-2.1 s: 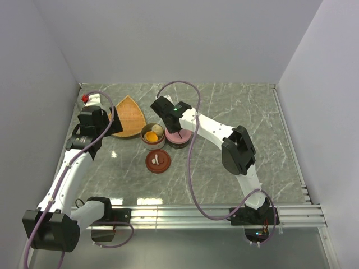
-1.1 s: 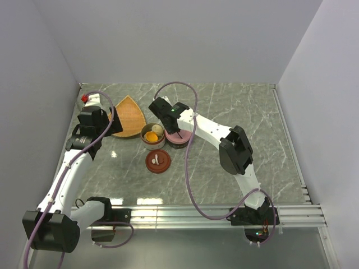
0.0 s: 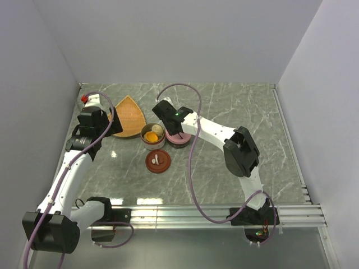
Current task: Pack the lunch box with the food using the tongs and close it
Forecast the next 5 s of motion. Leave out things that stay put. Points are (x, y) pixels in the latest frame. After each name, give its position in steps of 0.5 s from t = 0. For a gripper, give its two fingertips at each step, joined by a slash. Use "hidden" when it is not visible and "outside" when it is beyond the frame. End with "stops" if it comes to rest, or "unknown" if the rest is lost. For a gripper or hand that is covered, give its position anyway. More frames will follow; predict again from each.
robot's left gripper: (98, 128)/(118, 123) (98, 128)/(118, 123) (99, 128)/(119, 123) (99, 128)/(119, 123) (99, 128)/(119, 123) (99, 128)/(119, 123) (106, 136)/(127, 134) (139, 160)/(157, 158) (150, 161)/(167, 160) (157, 157)/(166, 157) (158, 159)/(161, 159)
robot's right gripper: (177, 130)/(178, 130) (179, 129)/(180, 128) (178, 130)/(184, 128) (177, 132)/(183, 129) (175, 127)/(182, 125) (175, 119)/(182, 116) (187, 106)/(194, 105) (195, 117)/(203, 117) (207, 112)/(213, 112) (203, 114)/(207, 114) (204, 113)/(207, 113)

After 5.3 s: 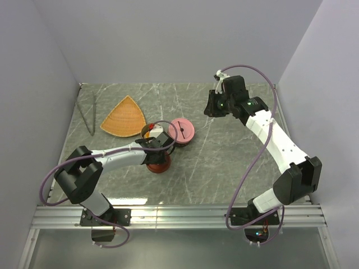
brown round lid: (158, 161) (158, 156) (155, 142) (151, 132) (154, 133) (153, 133) (153, 133) (152, 133) (150, 134) stops
robot's left gripper: (157, 159)/(159, 159) (157, 155)/(157, 155) (154, 141)/(154, 141) (150, 131)/(150, 131) (154, 131)/(154, 131) (153, 130)/(153, 130) (153, 131)/(153, 131) (153, 131)/(153, 131) (149, 131)/(162, 129) (141, 122)/(159, 118) (98, 124)/(115, 114)
robot's right gripper: (205, 112)/(208, 112) (205, 113)/(209, 112) (205, 113)/(209, 112) (206, 113)/(209, 112) (206, 113)/(209, 112) (206, 113)/(209, 112) (206, 113)/(210, 112) (206, 113)/(210, 112) (207, 112)/(210, 112) (208, 112)/(211, 112) (223, 114)/(226, 114)

